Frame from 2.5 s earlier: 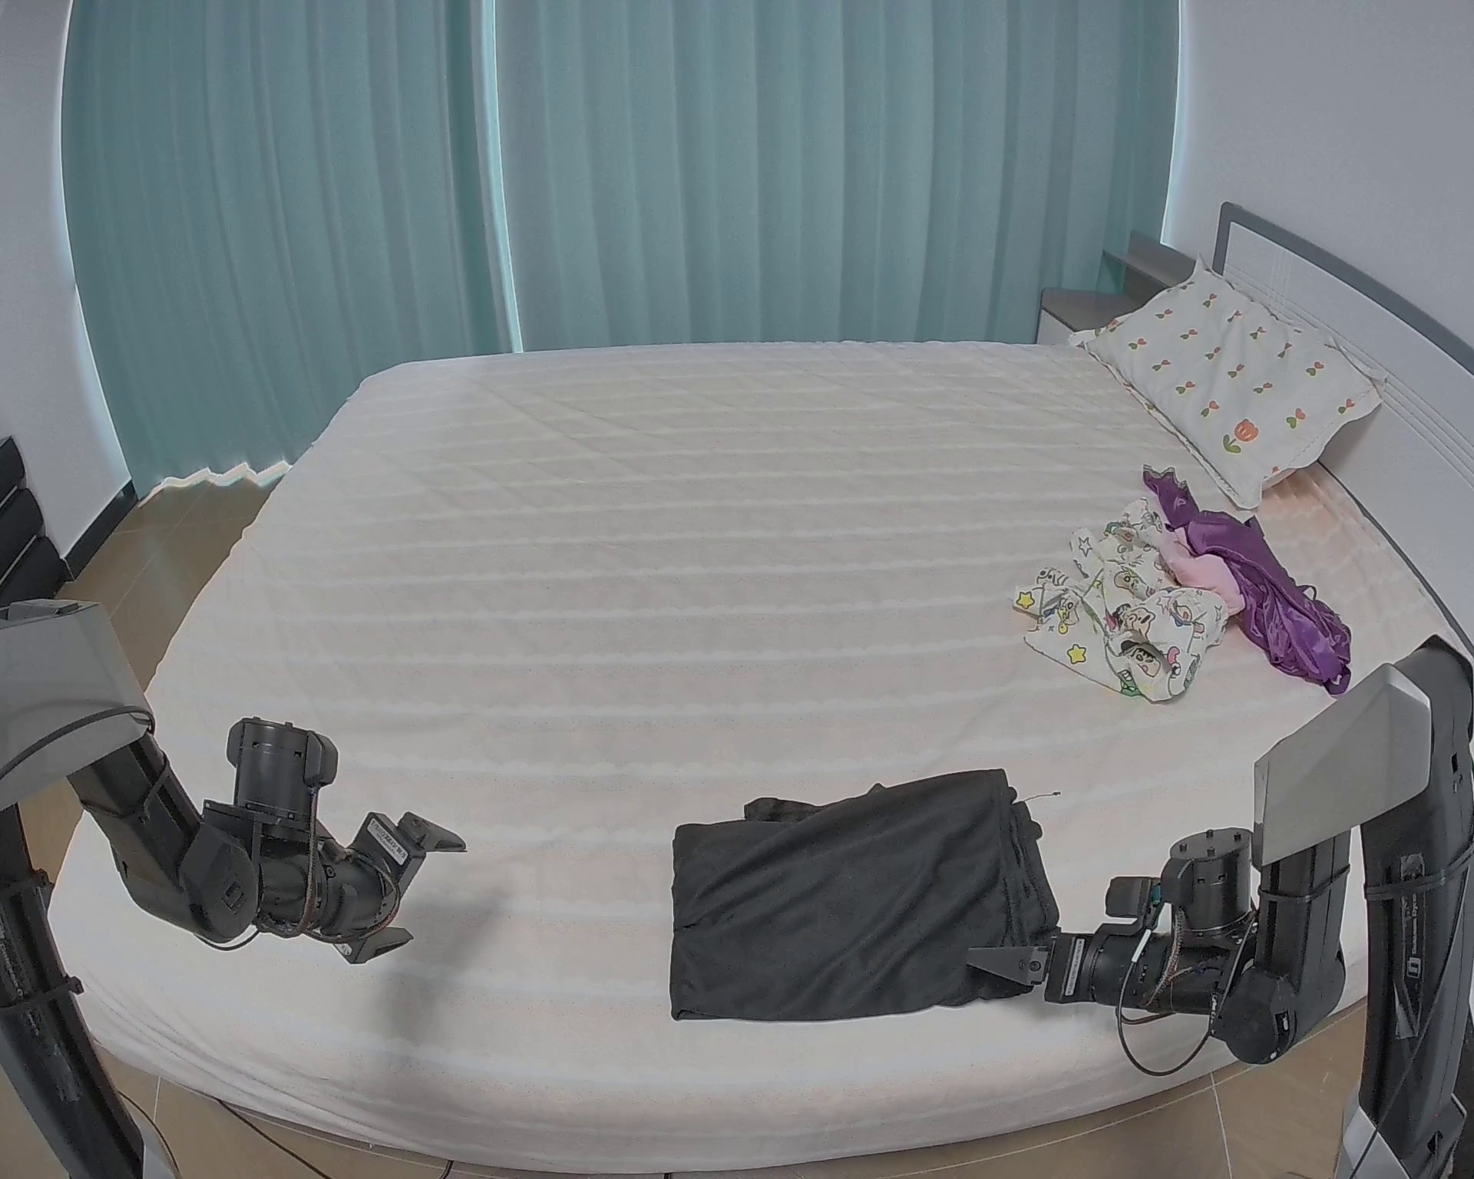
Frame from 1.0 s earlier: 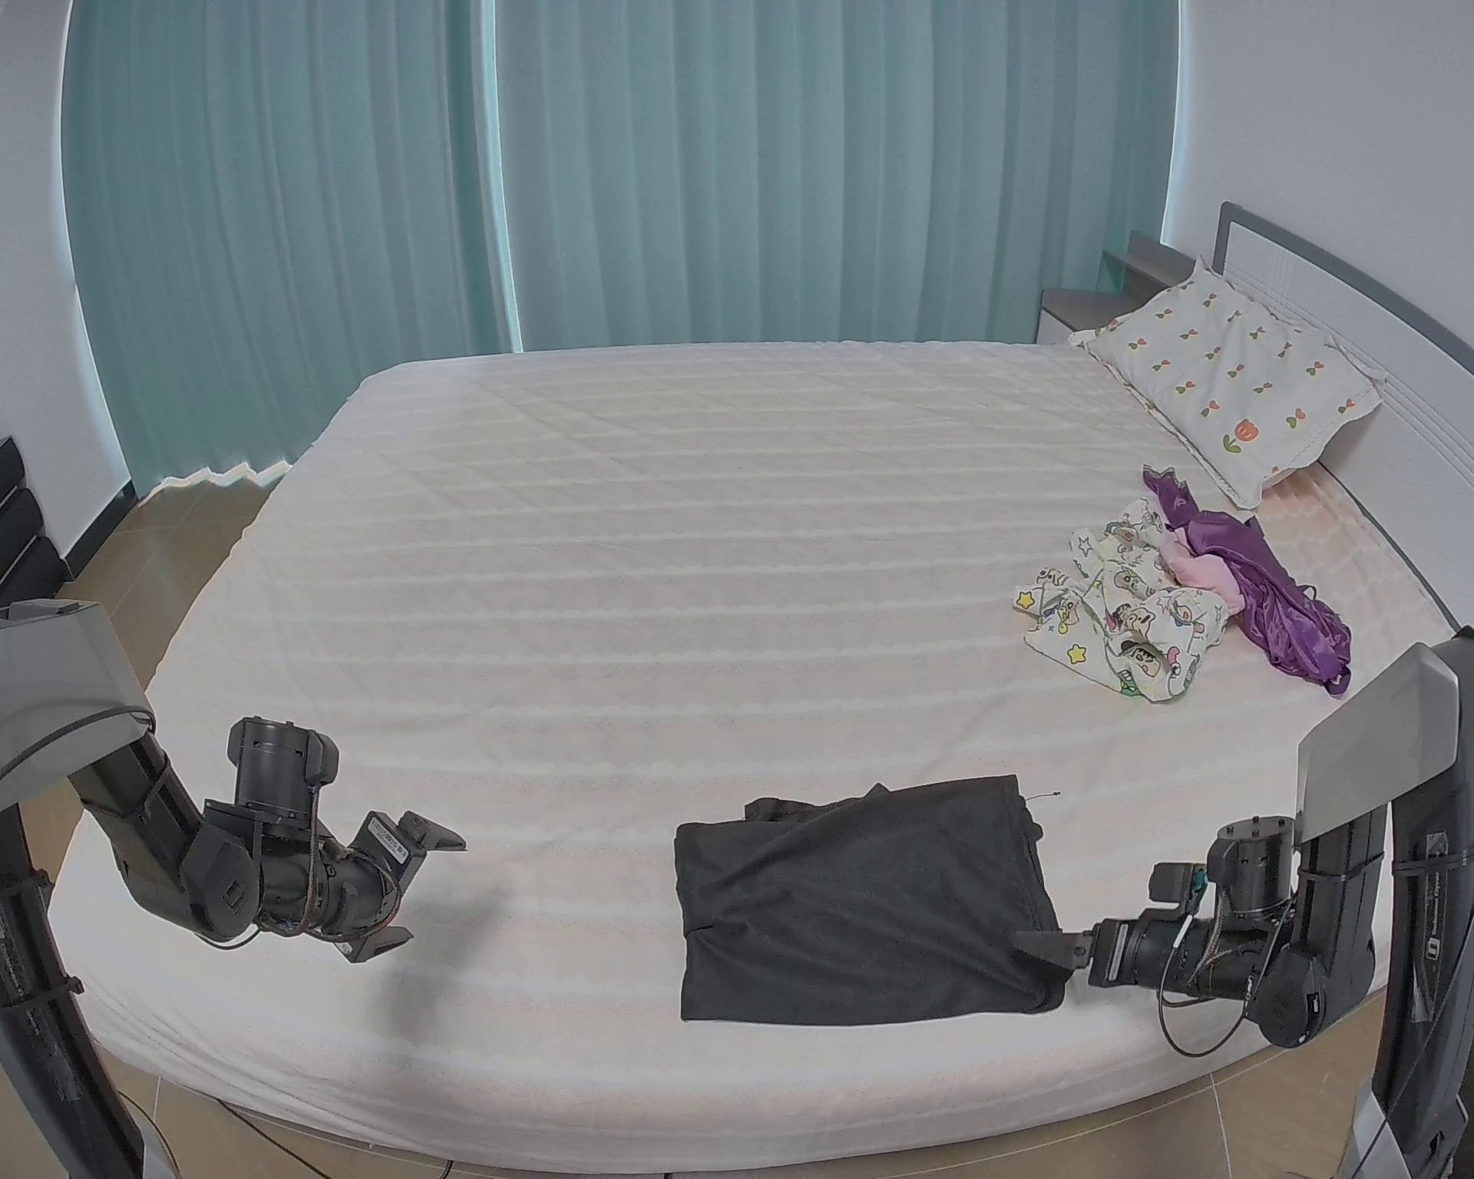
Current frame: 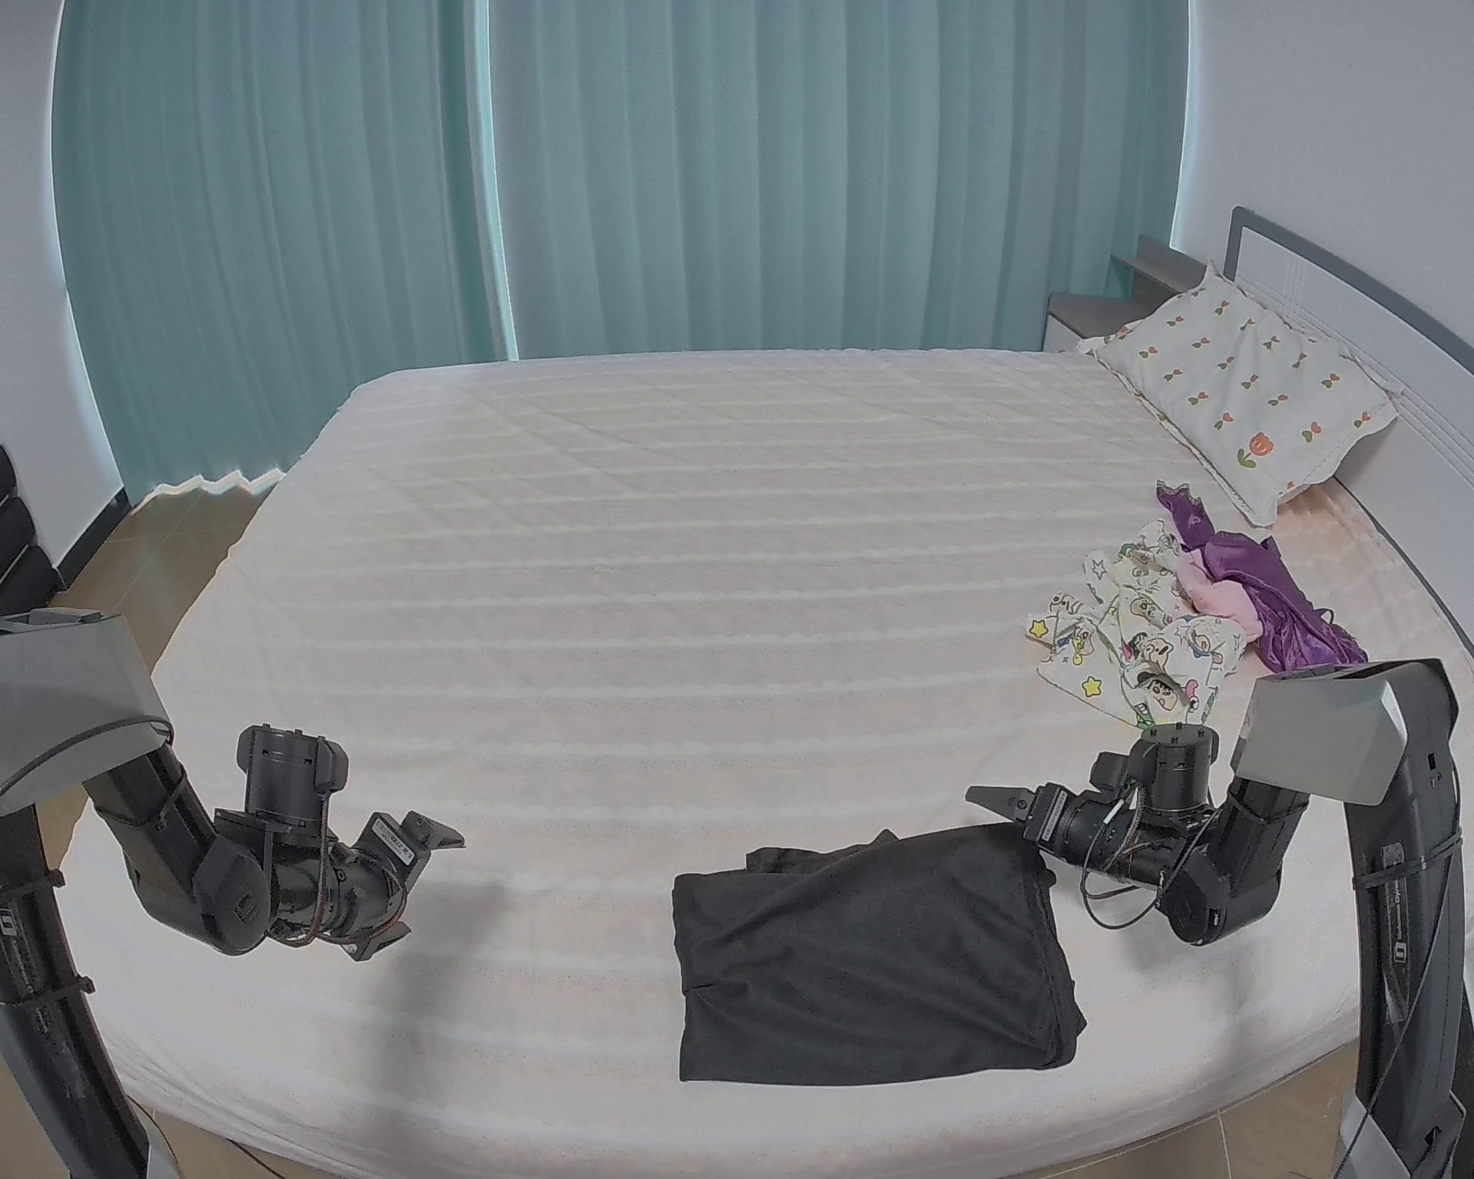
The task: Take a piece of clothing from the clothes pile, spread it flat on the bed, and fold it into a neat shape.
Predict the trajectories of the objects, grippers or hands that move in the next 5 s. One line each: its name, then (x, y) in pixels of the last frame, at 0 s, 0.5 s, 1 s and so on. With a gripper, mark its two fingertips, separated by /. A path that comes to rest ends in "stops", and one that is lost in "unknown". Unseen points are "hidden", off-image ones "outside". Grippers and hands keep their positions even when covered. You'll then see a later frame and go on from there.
black folded garment: (875, 960) (875, 960) (880, 958) (880, 958) (882, 984) (867, 986) (801, 949) (769, 926) stops
robot's left gripper: (407, 927)/(460, 843) (408, 929)/(461, 845) (408, 928)/(461, 844) (408, 925)/(459, 841) (412, 922)/(461, 839) (413, 929)/(464, 846) (414, 927)/(465, 845) (467, 878)/(542, 818) (552, 855)/(639, 821) (591, 844)/(622, 832) (589, 817)/(595, 814)
robot's right gripper: (977, 788)/(1029, 819) (1011, 802)/(1014, 804) (1032, 787)/(1035, 789) (1016, 775)/(1057, 808) (1014, 769)/(1066, 810) (1013, 770)/(1065, 811) (1015, 770)/(1066, 811) (1011, 771)/(1063, 812) stops

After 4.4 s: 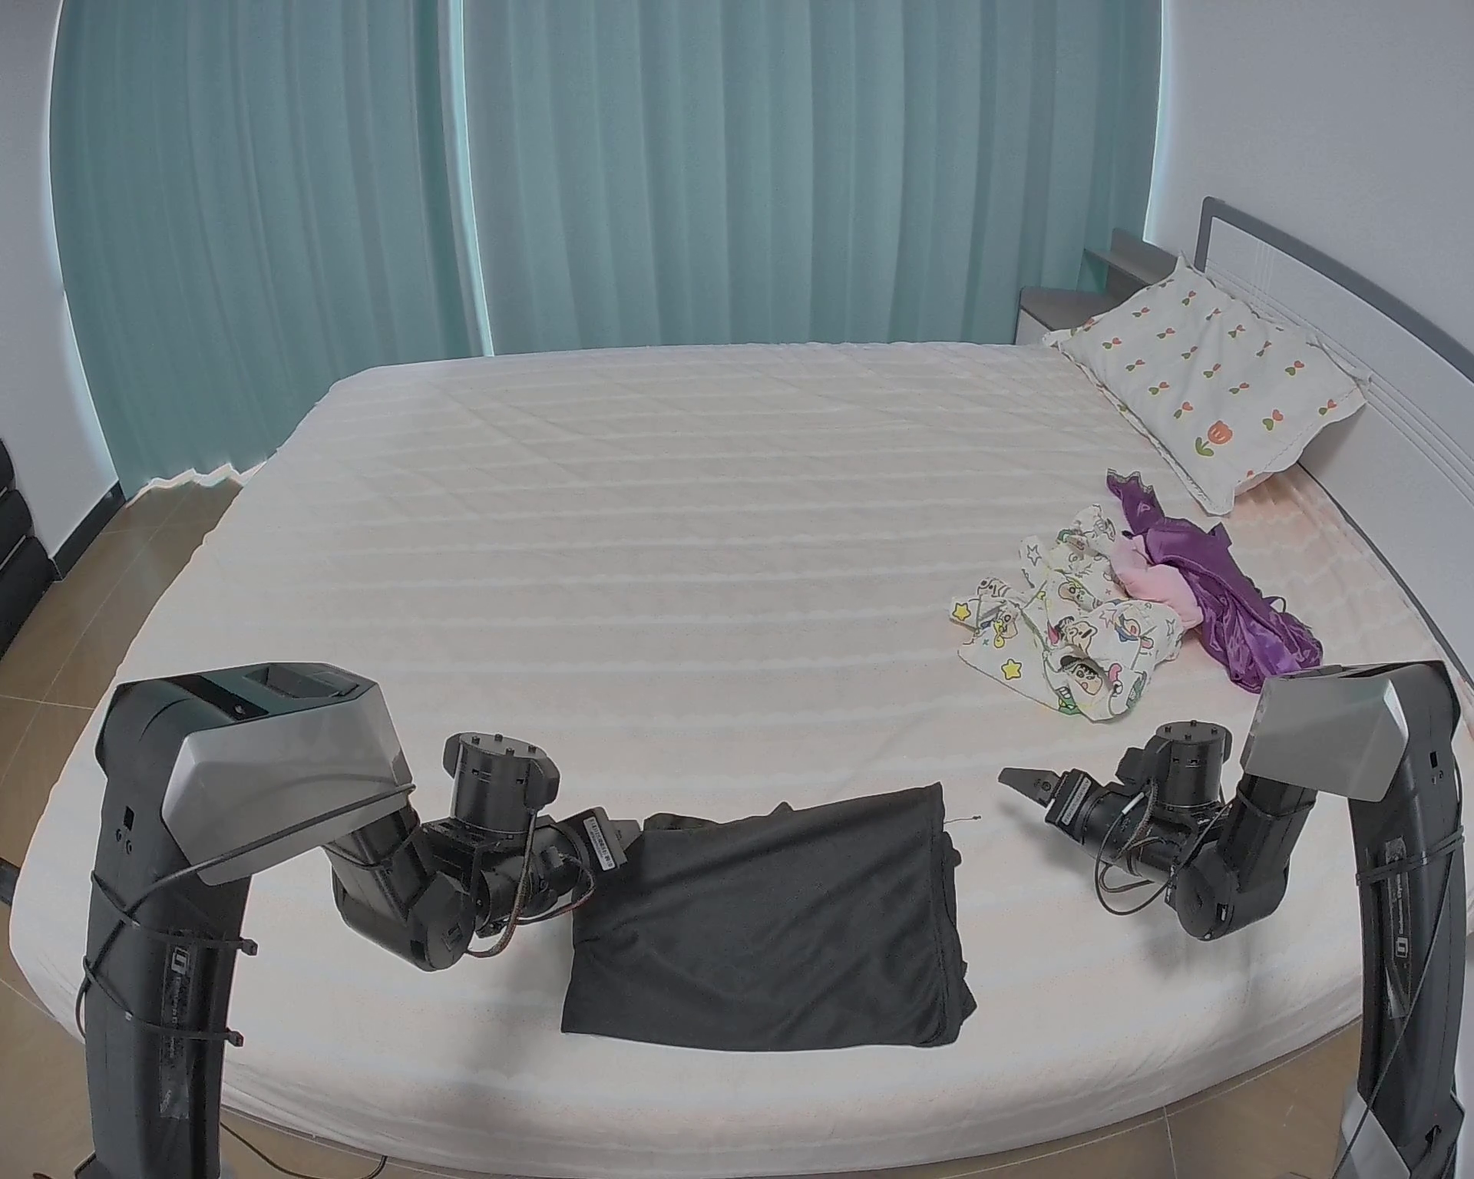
black folded garment: (769, 926) (765, 921) (760, 919) (760, 919) (760, 919) (760, 919) (762, 919) (773, 917) (787, 915) stops
robot's left gripper: (580, 849)/(635, 828) (590, 822)/(596, 819) (574, 819)/(608, 800) (549, 836)/(620, 779) (549, 832)/(620, 774) (550, 831)/(621, 773) (550, 831)/(620, 773) (540, 840)/(610, 781) stops
robot's right gripper: (1005, 773)/(1057, 813) (1004, 773)/(1056, 814) (988, 779)/(1041, 818) (911, 860)/(978, 881) (869, 905)/(944, 910) (864, 905)/(925, 908) (891, 894)/(896, 894) (928, 888)/(932, 889) (944, 882)/(948, 883) stops

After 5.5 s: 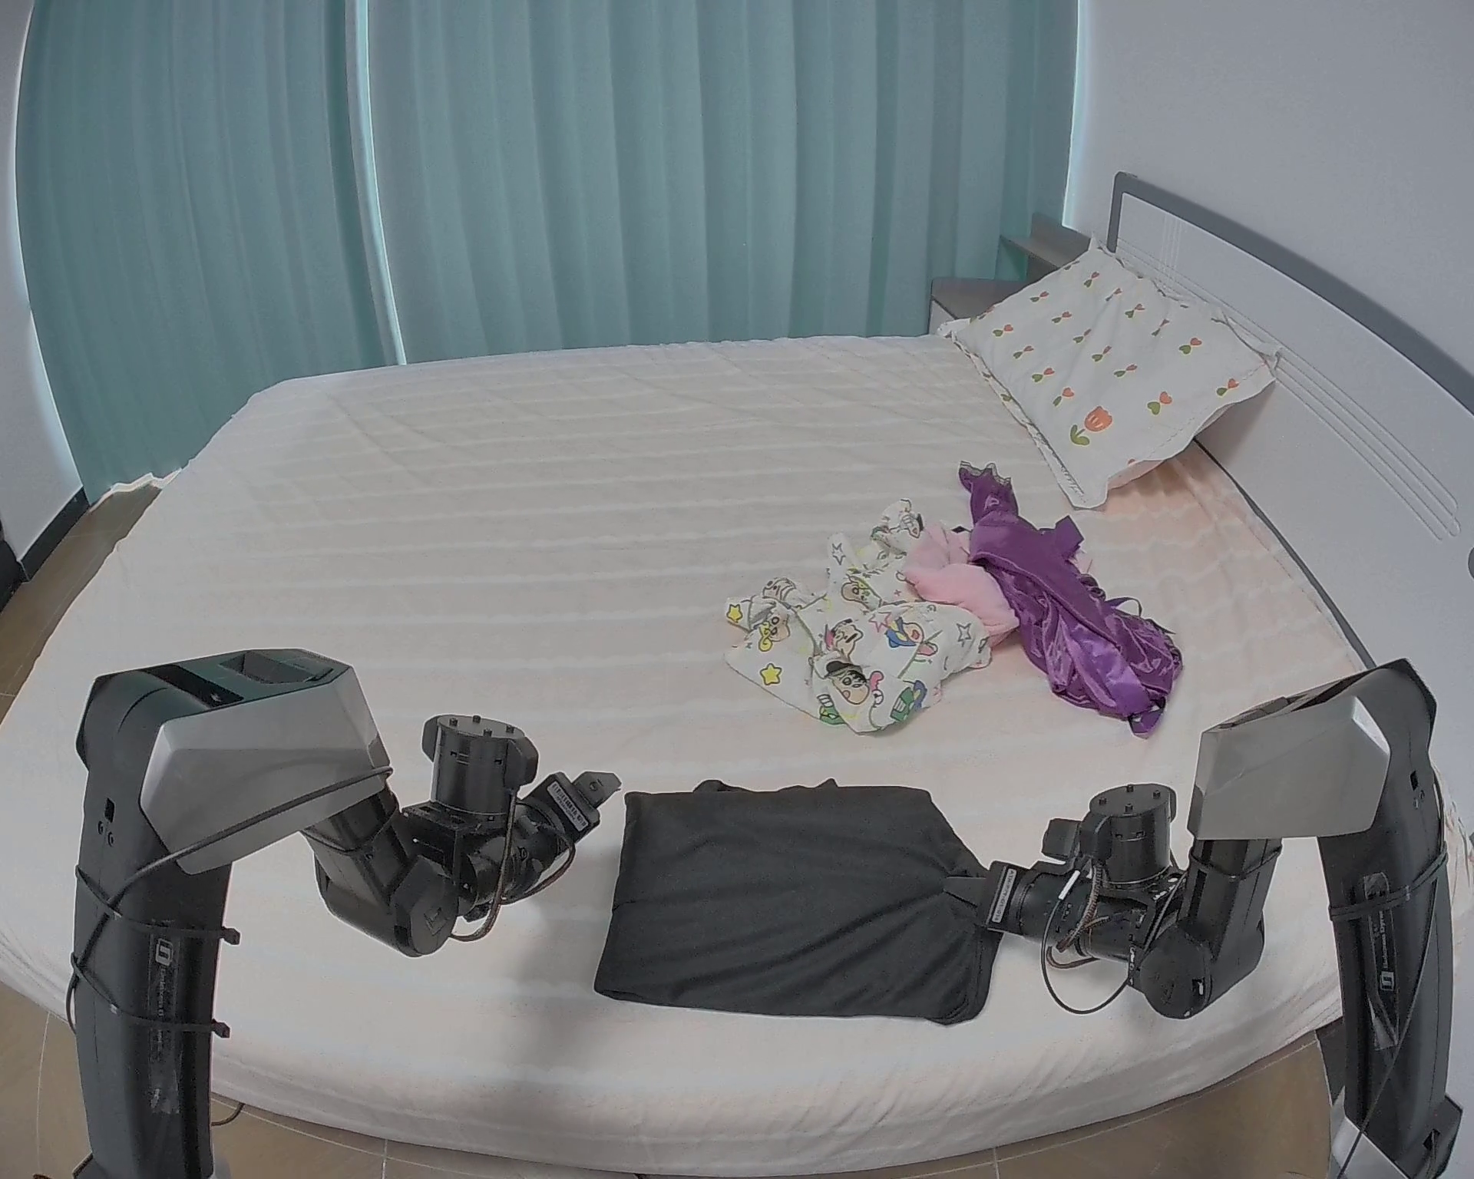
robot's left gripper: (542, 843)/(613, 783) (543, 843)/(614, 783) (542, 843)/(613, 783) (544, 838)/(614, 778) (544, 839)/(614, 780) (542, 845)/(612, 785) (568, 903)/(656, 868) (588, 967)/(681, 955) (605, 1021)/(612, 1021) (601, 1003)/(608, 1003) (544, 994)/(648, 991)
robot's right gripper: (954, 878)/(958, 880) (946, 874)/(963, 878) (921, 825)/(981, 859) (917, 815)/(946, 833) (944, 796)/(947, 798) (926, 777)/(985, 818) (937, 837)/(1003, 864) (932, 872)/(1000, 891) (942, 861)/(1006, 882) (929, 863)/(990, 882) (902, 795)/(958, 828)

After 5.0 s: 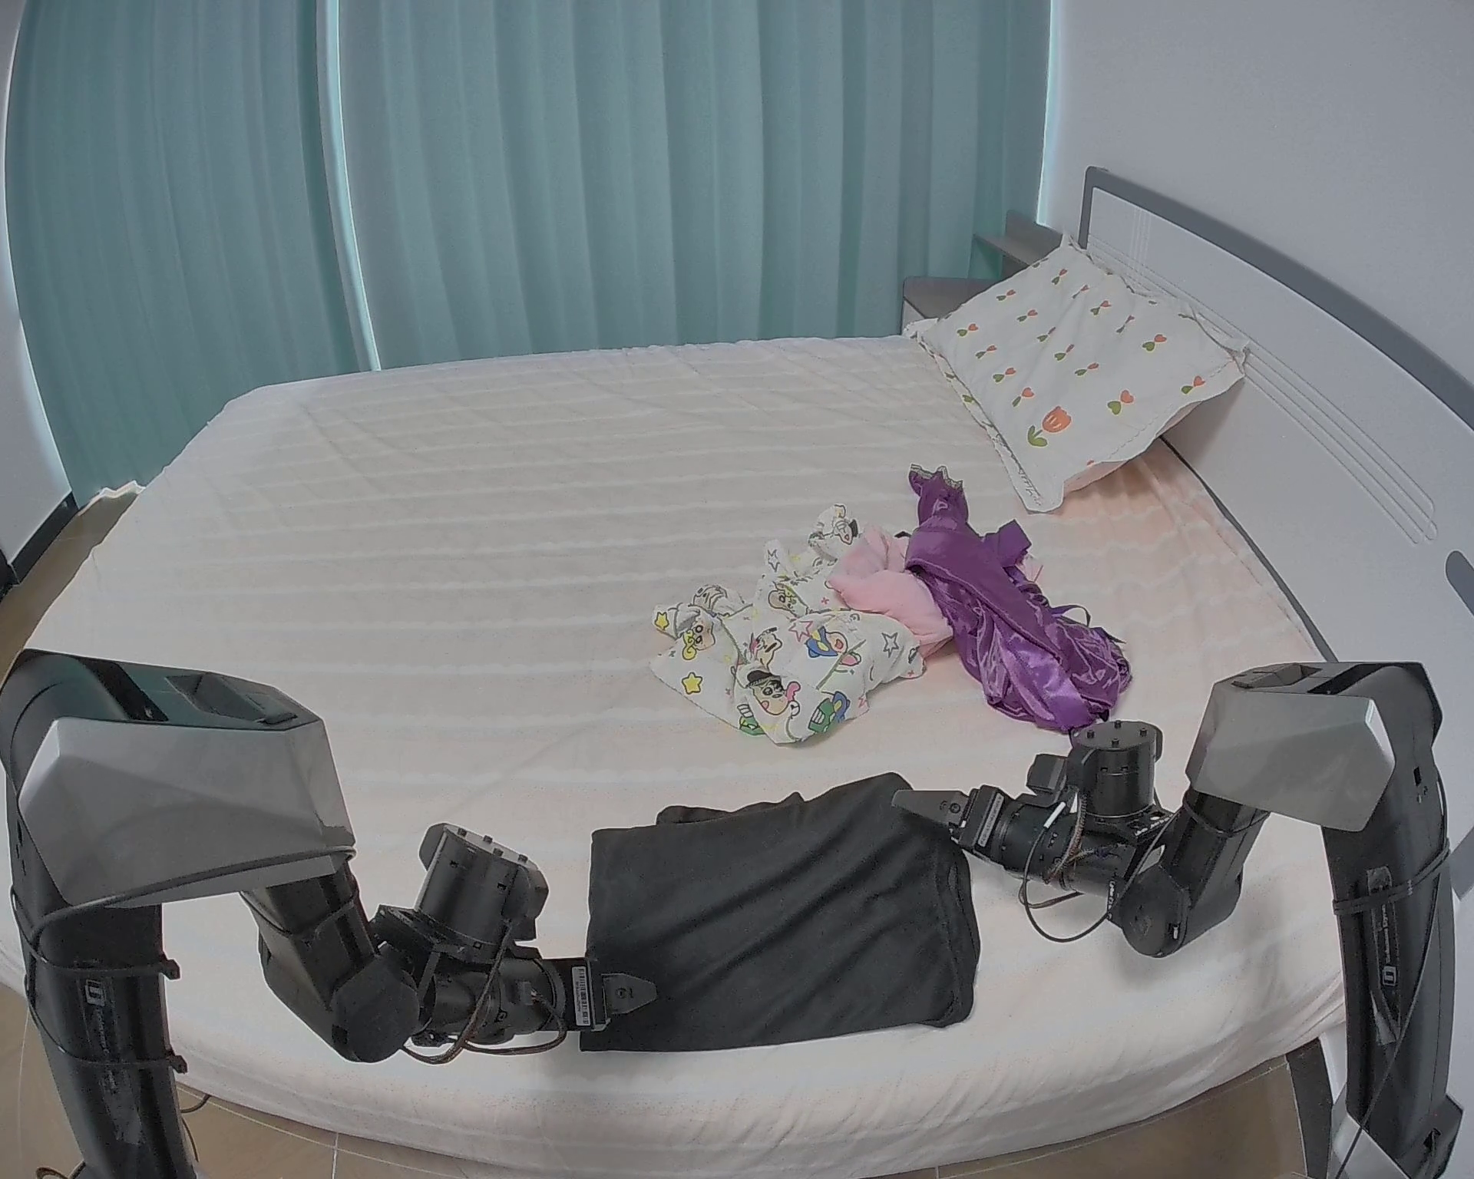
robot's left gripper: (544, 994)/(648, 991) (542, 974)/(645, 966) (536, 966)/(638, 956) (539, 930)/(634, 900) (540, 888)/(627, 843) (551, 865)/(632, 814) (569, 854)/(650, 807) (601, 831)/(608, 828) (593, 821)/(598, 819) (544, 831)/(615, 773) (496, 760)/(566, 696)
robot's right gripper: (902, 795)/(958, 828) (873, 775)/(920, 823) (927, 699)/(963, 761) (917, 734)/(962, 785) (929, 766)/(932, 769) (940, 766)/(947, 773) (919, 745)/(970, 793) (920, 745)/(971, 792) (922, 747)/(973, 794) (951, 709)/(1004, 761) (1017, 621)/(1076, 672)

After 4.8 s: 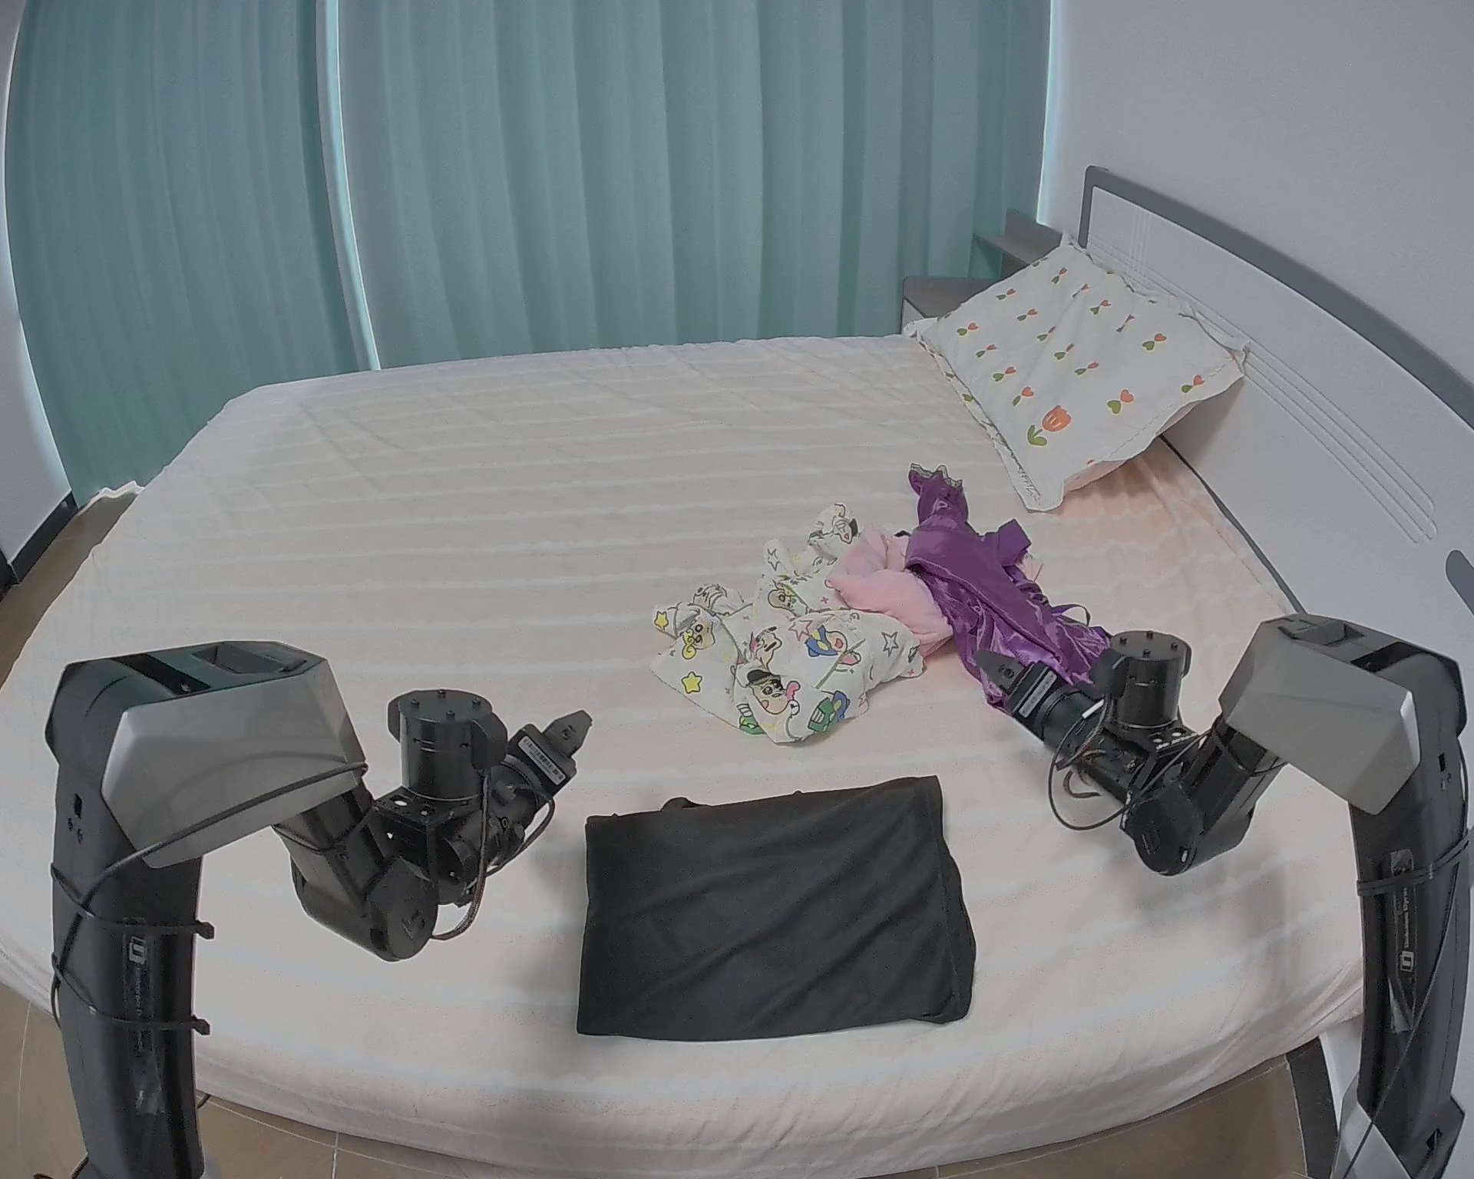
robot's left gripper: (517, 787)/(583, 721) (440, 720)/(515, 653) (325, 708)/(411, 650) (191, 832)/(272, 807) (74, 940)/(155, 955) (9, 956)/(97, 984) (26, 964)/(124, 998) (32, 964)/(132, 1004) (34, 964)/(133, 1005) (41, 971)/(130, 1001) (70, 983)/(170, 1034)
robot's right gripper: (986, 655)/(1043, 706) (1063, 618)/(1123, 673) (1184, 645)/(1251, 689) (1322, 763)/(1379, 776) (1372, 957)/(1436, 923) (1410, 965)/outside (1418, 960)/outside (1392, 995)/(1472, 911) (1387, 991)/(1470, 930) (1380, 998)/(1459, 943) (1382, 996)/(1461, 941)

